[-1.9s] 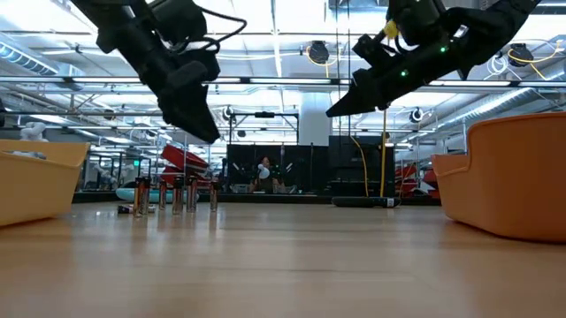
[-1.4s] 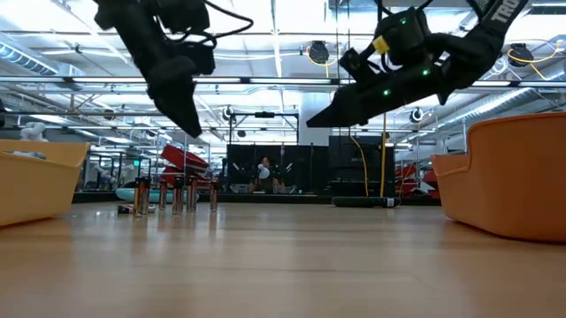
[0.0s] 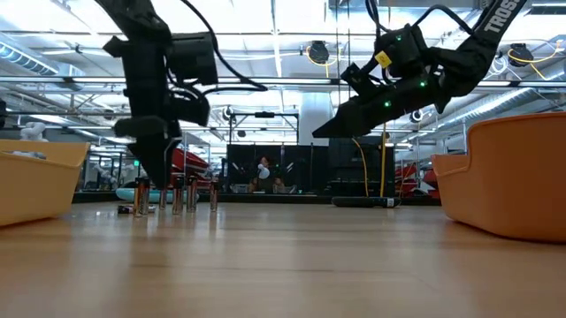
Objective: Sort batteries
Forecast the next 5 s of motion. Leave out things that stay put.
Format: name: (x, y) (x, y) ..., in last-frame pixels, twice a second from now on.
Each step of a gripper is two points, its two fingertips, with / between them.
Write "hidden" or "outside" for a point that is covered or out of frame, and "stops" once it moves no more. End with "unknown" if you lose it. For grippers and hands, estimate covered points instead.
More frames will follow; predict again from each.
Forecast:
black and copper battery: (163, 195) (163, 195) (162, 175) hidden hidden hidden hidden hidden hidden hidden hidden
robot's left gripper: (167, 185)/(161, 189) (168, 199)/(163, 203) (165, 187)/(164, 188) (115, 100)/(114, 96) outside outside (64, 130)/(59, 120) (139, 148)/(133, 143) (141, 177)/(121, 183) (144, 179)/(124, 184) (154, 188)/(135, 195)

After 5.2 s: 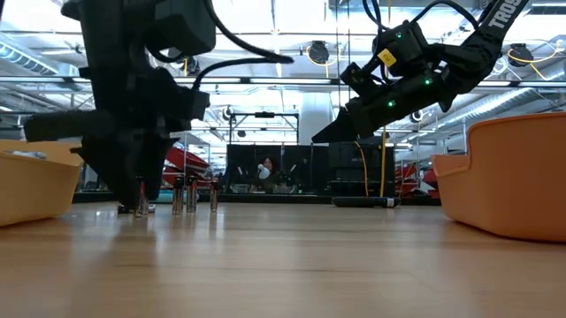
black and copper battery: (138, 197) (120, 158) (101, 118) (87, 87) hidden hidden hidden hidden hidden hidden hidden
robot's left gripper: (153, 200)/(132, 209) (150, 206)/(139, 211) (155, 189)/(151, 190) (46, 107)/(42, 101) outside outside (104, 138)/(104, 138) (146, 146)/(145, 146) (185, 149)/(189, 152) (197, 165)/(197, 167) (193, 183)/(191, 186)

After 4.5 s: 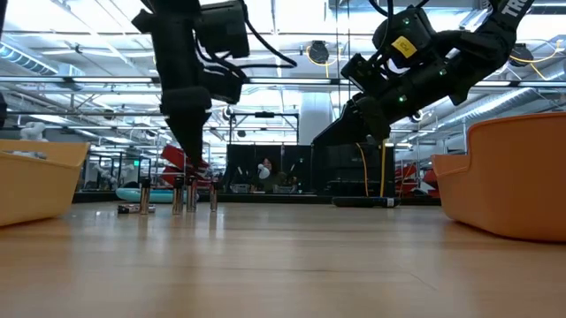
black and silver battery: (191, 194) (191, 194) (191, 194) (191, 194) (193, 194) (195, 193) (201, 186) (204, 169) (190, 129) (68, 88) hidden
black and silver battery: (193, 194) (193, 194) (193, 194) (193, 194) (194, 194) (195, 193) (200, 187) (203, 169) (166, 204) (172, 203) (171, 203)
robot's left gripper: (197, 165)/(197, 167) (193, 183)/(191, 186) (190, 198)/(191, 200) (192, 199)/(193, 199) (194, 199)/(194, 199) (194, 198)/(194, 199) (202, 189)/(202, 189) (204, 173)/(204, 173) (192, 133)/(192, 132) (57, 85)/(55, 77) (30, 114)/(25, 103)
robot's right gripper: (314, 142)/(315, 140) (314, 143)/(315, 141) (315, 144)/(316, 142) (315, 143)/(316, 141) (314, 142)/(316, 140) (314, 142)/(316, 140) (315, 143)/(317, 141) (321, 148)/(323, 147) stops

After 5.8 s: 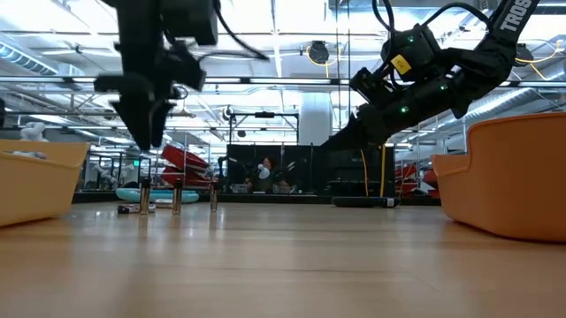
black and silver battery: (166, 204) (160, 204) (156, 204) (156, 177) (149, 140) (46, 75) hidden hidden hidden hidden hidden
robot's left gripper: (156, 147)/(146, 151) (165, 184)/(152, 187) (159, 204)/(146, 207) (152, 210)/(148, 211) (149, 148)/(147, 148) (49, 81)/(46, 76) outside (117, 112)/(118, 109) (177, 141)/(175, 142) (189, 170)/(183, 177) (185, 197)/(180, 205)

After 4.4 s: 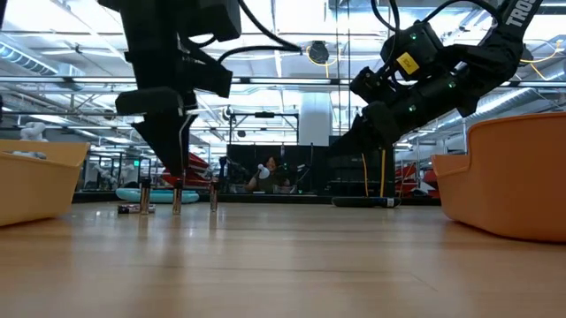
robot's left gripper: (184, 167)/(178, 175) (184, 193)/(178, 201) (184, 204)/(182, 207) (181, 194)/(180, 195) (98, 113)/(97, 110) outside (118, 126)/(117, 123) (173, 161)/(166, 165) (158, 194)/(146, 200) (152, 210)/(143, 215) (153, 210)/(151, 211)

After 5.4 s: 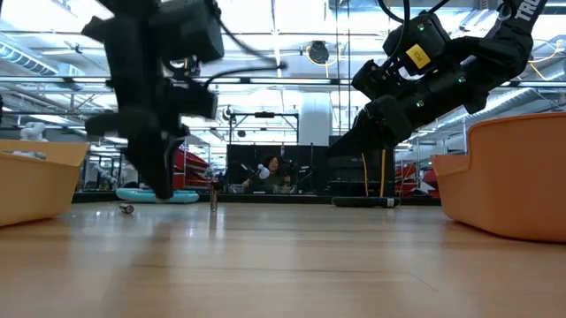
black and silver battery: (214, 195) (214, 195) (214, 195) (214, 195) (214, 195) (225, 203) (228, 207) stops
robot's left gripper: (167, 199)/(166, 200) outside outside (154, 164)/(151, 160) (201, 198)/(201, 198) (216, 198)/(218, 201) (217, 200)/(217, 200) (225, 179)/(225, 180) (223, 187)/(221, 190) (225, 210)/(224, 217) (218, 226)/(218, 227)

